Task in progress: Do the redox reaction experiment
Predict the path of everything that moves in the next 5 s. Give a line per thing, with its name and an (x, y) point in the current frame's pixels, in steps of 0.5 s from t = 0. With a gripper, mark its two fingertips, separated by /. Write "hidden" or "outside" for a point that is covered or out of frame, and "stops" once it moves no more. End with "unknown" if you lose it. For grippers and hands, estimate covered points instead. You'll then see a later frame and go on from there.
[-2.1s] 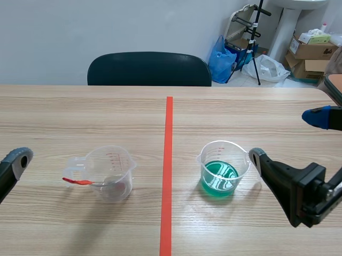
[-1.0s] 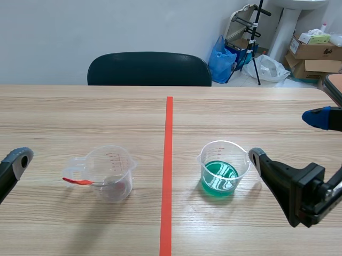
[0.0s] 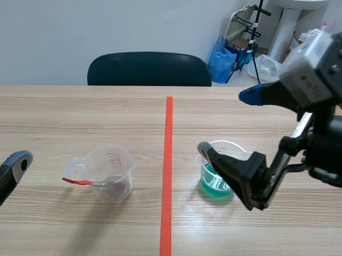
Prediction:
metal plate with red tab: (95, 183) (95, 183) (95, 183) (97, 179) (100, 169) (101, 161) (100, 154) (98, 134) (97, 107) (93, 99) (88, 95)
robot's left gripper: outside/(10, 145) outside outside outside stops
robot's right gripper: (203, 145)/(240, 98) (148, 168)/(175, 113) (97, 199)/(121, 138) (80, 182)/(107, 124) (91, 149)/(98, 135) (93, 136)/(93, 134) (96, 127)/(97, 126) (86, 104)/(87, 103) (82, 65)/(83, 64) (76, 49)/(77, 48) (70, 44)/(72, 43)

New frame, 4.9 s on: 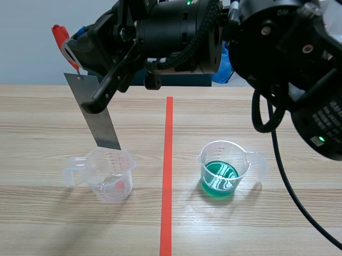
metal plate with red tab: (89, 95) (87, 94) (86, 95) (86, 95) (86, 95) (86, 95) (89, 97) (102, 102) (149, 104) (211, 99) (234, 99)
robot's right gripper: (72, 44)/(73, 43) (70, 43)/(71, 42) (70, 43)/(71, 42) (70, 44)/(71, 42) (70, 44)/(71, 42) (70, 44)/(71, 42) (70, 44)/(71, 43) (71, 45)/(73, 44) (149, 38)/(150, 37) (219, 50)/(220, 48) (249, 50)/(249, 48)

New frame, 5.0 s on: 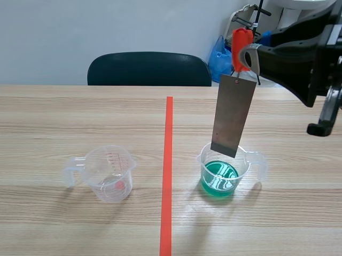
metal plate with red tab: (234, 99) (240, 104) stops
robot's right gripper: (249, 50)/(249, 48) (255, 57)/(255, 56) stops

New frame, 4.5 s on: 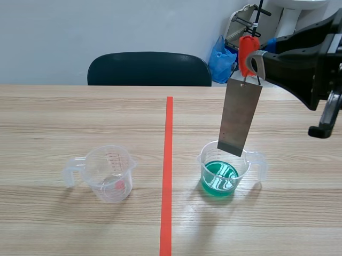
robot's left gripper: outside outside (71, 133)/(71, 133) (148, 119)/(148, 119) (193, 111)/(193, 111) (204, 114)/(204, 114) (188, 109)/(188, 109) (56, 149)/(56, 149) outside outside outside

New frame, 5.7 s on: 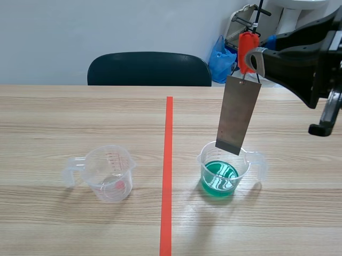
metal plate with red tab: (238, 100) (238, 100) (238, 100) (238, 100) (238, 100) (238, 100) (238, 100) (239, 101) (240, 112) (238, 133) (233, 141)
robot's right gripper: (254, 52)/(255, 51) (254, 52)/(255, 51) (254, 52)/(255, 51) (254, 52)/(255, 51) (254, 52)/(255, 51) (254, 52)/(255, 51) (254, 52)/(255, 51) (254, 52)/(255, 51) (257, 70)/(258, 69) (249, 98)/(250, 97) (243, 108)/(243, 107)

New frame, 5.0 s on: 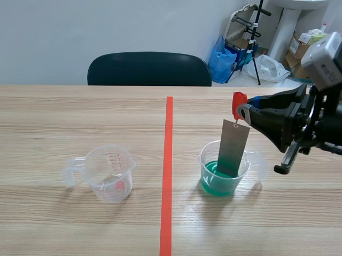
metal plate with red tab: (233, 141) (230, 149) stops
robot's right gripper: (243, 108)/(243, 107) (240, 122)/(240, 121) stops

